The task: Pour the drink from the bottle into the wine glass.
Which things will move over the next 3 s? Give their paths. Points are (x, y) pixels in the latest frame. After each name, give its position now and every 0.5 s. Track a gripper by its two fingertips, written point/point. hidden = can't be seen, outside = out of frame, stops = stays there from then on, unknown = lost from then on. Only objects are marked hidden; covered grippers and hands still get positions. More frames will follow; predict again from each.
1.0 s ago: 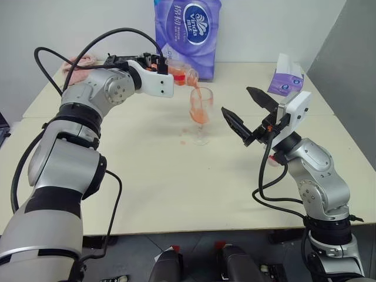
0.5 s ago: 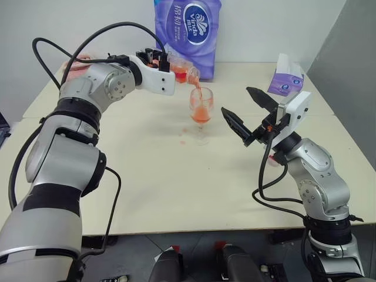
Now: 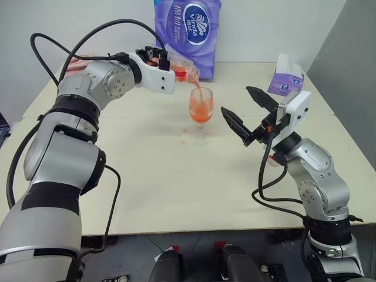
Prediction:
clear plastic bottle with red label: (167, 65) (167, 66) (174, 59) (139, 83) (128, 105) (129, 118) (128, 119)
left gripper: (160, 71)/(165, 52) (160, 72)/(164, 53) (167, 70)/(160, 51) (147, 91)/(127, 87) (138, 109)/(117, 109) (139, 119)/(118, 120) (146, 122)/(110, 122)
right gripper: (221, 106)/(246, 87) (221, 106)/(246, 87) (221, 106)/(246, 87) (218, 151)/(236, 127) (213, 148)/(230, 123) stops

